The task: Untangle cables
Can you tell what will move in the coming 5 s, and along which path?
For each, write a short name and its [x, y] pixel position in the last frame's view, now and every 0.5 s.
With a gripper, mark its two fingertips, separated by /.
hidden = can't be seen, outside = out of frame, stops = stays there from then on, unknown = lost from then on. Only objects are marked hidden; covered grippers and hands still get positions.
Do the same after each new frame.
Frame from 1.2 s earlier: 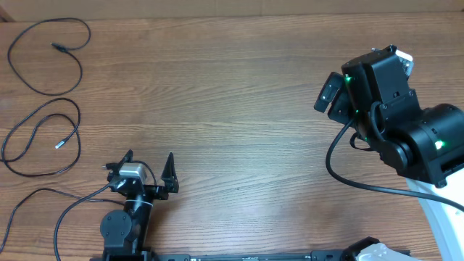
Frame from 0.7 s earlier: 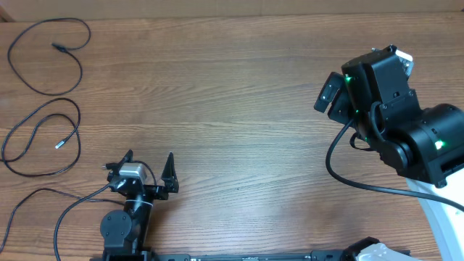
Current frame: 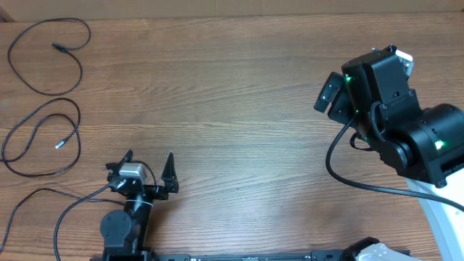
robot's right gripper: [328, 89]/[374, 107] [328, 88]/[374, 107] [330, 90]/[377, 108] [386, 94]/[429, 120] [358, 140]/[401, 145] [340, 146]/[380, 144] [329, 148]/[368, 141] stops

